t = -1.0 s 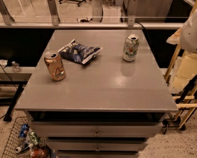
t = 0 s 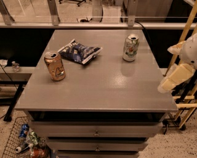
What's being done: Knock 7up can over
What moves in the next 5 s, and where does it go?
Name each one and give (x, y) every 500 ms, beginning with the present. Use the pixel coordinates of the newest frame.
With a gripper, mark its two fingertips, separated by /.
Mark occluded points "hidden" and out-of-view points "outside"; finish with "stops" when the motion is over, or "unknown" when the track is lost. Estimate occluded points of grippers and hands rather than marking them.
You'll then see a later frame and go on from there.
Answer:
white and green 7up can: (131, 48) (131, 48) (131, 48) (131, 48) (131, 48) (131, 48) (131, 48) (131, 47) (131, 46) (131, 42) (129, 34)
robot gripper with yellow fingers: (159, 90)/(168, 50) (152, 85)/(167, 51) (147, 83)/(164, 52) (141, 73)/(160, 46) (136, 66)/(158, 42) (129, 63)/(152, 42) (124, 59)/(148, 40) (123, 56)/(144, 41) (125, 52)/(135, 44) (126, 48)/(134, 40) (126, 43)/(131, 31)

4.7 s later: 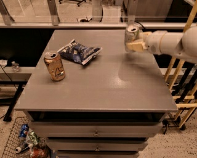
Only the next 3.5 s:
white and green 7up can: (132, 38) (128, 32) (125, 40) (121, 54) (118, 69) (119, 71) (120, 73) (120, 74)
robot gripper with yellow fingers: (127, 46)/(135, 36) (126, 42)/(129, 28) (125, 48)/(124, 35) (125, 61)/(119, 49) (126, 73)/(114, 63) (127, 75)/(114, 65) (127, 77)/(115, 66) (128, 78)/(115, 68)

